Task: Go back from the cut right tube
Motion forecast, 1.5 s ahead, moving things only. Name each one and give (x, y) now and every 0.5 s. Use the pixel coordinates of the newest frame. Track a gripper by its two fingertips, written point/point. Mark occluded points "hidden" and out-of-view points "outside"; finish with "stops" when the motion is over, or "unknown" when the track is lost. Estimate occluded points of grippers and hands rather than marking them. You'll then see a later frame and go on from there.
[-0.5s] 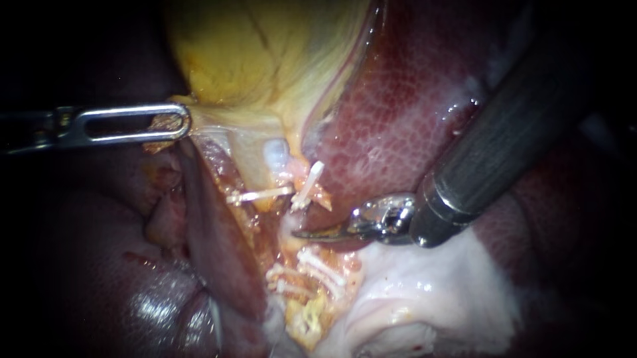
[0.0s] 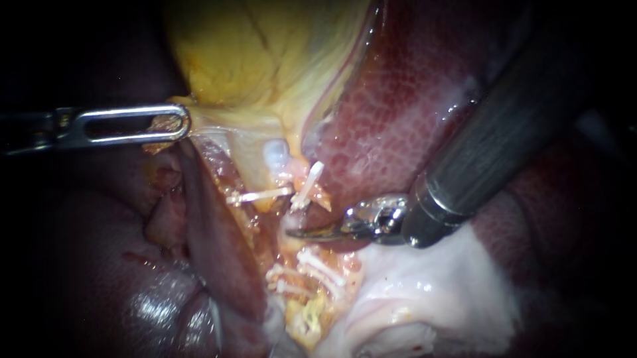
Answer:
yellow gallbladder: (267, 68) (267, 68) (267, 69) (279, 77)
left gripper: (191, 120)/(189, 123) (191, 120)/(189, 123) (191, 123)/(189, 126) (230, 148)/(228, 152)
right gripper: (286, 234)/(286, 235) (291, 231)/(284, 260) (344, 197)/(347, 239) (372, 175)/(377, 226)

